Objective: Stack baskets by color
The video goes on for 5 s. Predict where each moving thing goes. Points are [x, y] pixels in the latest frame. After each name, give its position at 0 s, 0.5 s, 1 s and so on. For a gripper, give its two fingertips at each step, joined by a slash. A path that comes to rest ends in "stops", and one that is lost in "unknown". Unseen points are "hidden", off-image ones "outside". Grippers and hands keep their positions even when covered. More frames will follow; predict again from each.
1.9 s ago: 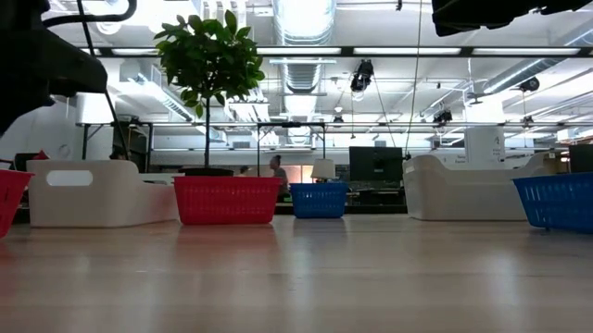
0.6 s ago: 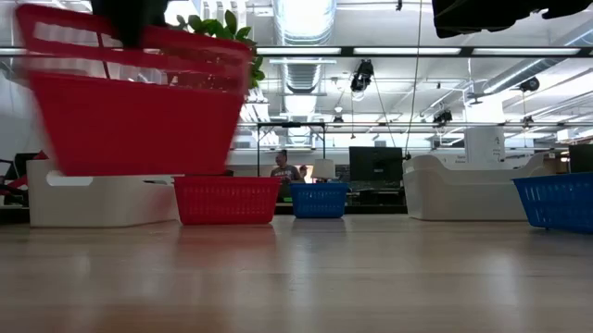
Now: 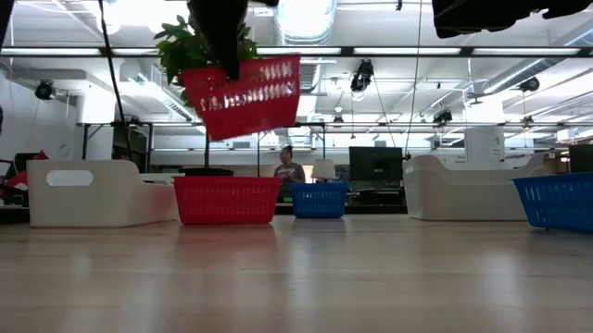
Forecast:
red plastic basket: [244, 96] [229, 147] [230, 156] [229, 177] [229, 195] stops
white plastic bin with handles: [102, 194] [102, 194] [102, 194] [102, 194] [102, 194] [102, 194] [102, 194] [102, 194] [102, 194] [91, 191] [70, 151]
robot's left gripper: [232, 77]/[232, 77] [219, 135]/[219, 135] [222, 140]/[222, 140] [224, 149]/[224, 150] [225, 131]/[224, 132] [206, 91]/[205, 86] [149, 115]/[144, 114] [107, 155]/[98, 158] [95, 170]/[85, 174] [88, 173]/[87, 173] [69, 117]/[69, 117]
robot's right gripper: [436, 20]/[436, 20] [437, 21]/[437, 21] [434, 25]/[434, 25] [435, 28]/[435, 28] [436, 28]/[436, 28] [435, 27]/[435, 27] [429, 27]/[429, 27] [427, 23]/[427, 23] [427, 22]/[427, 22] [427, 22]/[427, 22] [414, 19]/[412, 21]

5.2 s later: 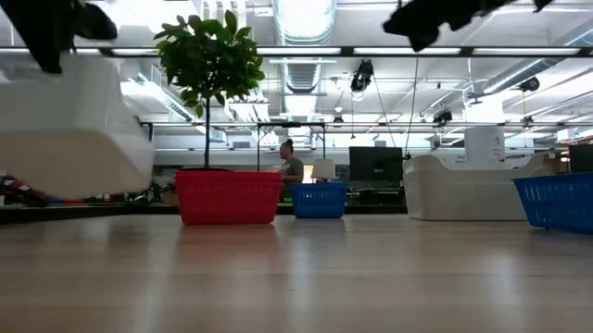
white plastic bin with handles: [63, 128] [116, 60] [188, 55] [214, 54] [225, 49] [265, 62] [332, 84] [422, 89] [460, 107] [466, 115] [468, 113]
robot's left gripper: [54, 71]/[54, 71] outside outside outside outside outside outside outside outside outside outside
robot's right gripper: [390, 18]/[384, 25] outside outside [282, 12]/[254, 31] [283, 22]/[282, 23] [294, 65]/[293, 65] [344, 77]/[344, 77] [413, 86]/[413, 86] [447, 117]/[447, 117] [455, 117]/[455, 117] [460, 117]/[460, 117]

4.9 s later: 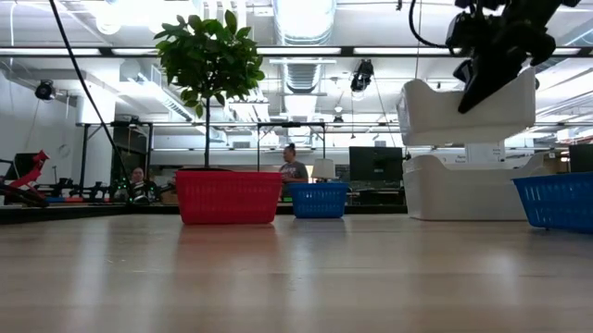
white plastic bin with handles: [468, 111] [470, 123] [470, 132] [470, 140] [470, 147] [470, 147] [470, 172] stops
robot's right gripper: [458, 111]/[458, 111] [459, 125]/[459, 125] [458, 136]/[458, 136] [461, 142]/[460, 142] [462, 140]/[459, 140] [462, 131]/[461, 132] [456, 139]/[455, 139] [435, 108]/[434, 112] [447, 72]/[444, 81] [575, 61]/[556, 75] outside

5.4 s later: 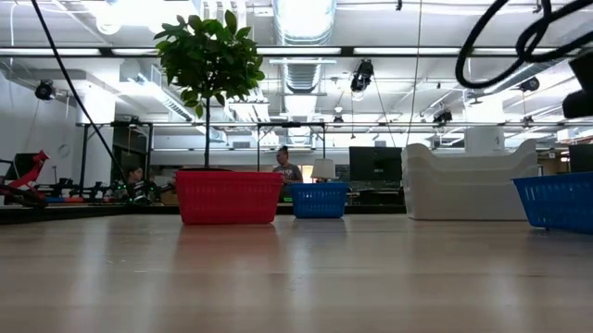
blue plastic basket: [567, 202] [568, 182] [474, 134] [370, 106] [345, 136] [321, 166] [321, 171] [319, 180] [319, 190] [320, 196] [320, 196]
robot's left gripper: outside outside [219, 4]/[218, 11] outside outside outside/[189, 1] [186, 1]/[188, 5] [186, 1]/[188, 5] [186, 1]/[188, 5] [172, 9]/[163, 11] [152, 21]/[135, 21]
robot's right gripper: outside outside [504, 80]/[504, 80] [341, 91]/[341, 91] [318, 132]/[318, 132] [311, 159]/[311, 159] [311, 163]/[311, 162] [305, 156]/[306, 154] [296, 166]/[296, 166] [275, 148]/[275, 148] [290, 105]/[290, 105]

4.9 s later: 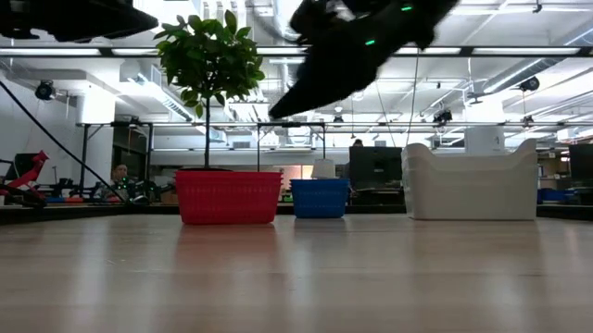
robot's left gripper: [154, 17]/[137, 17] [140, 16]/[123, 12] [128, 35]/[113, 31] [133, 37]/[120, 32] [134, 46]/[121, 42] [137, 64]/[123, 62] stops
robot's right gripper: [268, 116]/[268, 116] [365, 73]/[365, 73] [424, 66]/[424, 66] [460, 54]/[460, 54] [471, 69]/[471, 69] stops

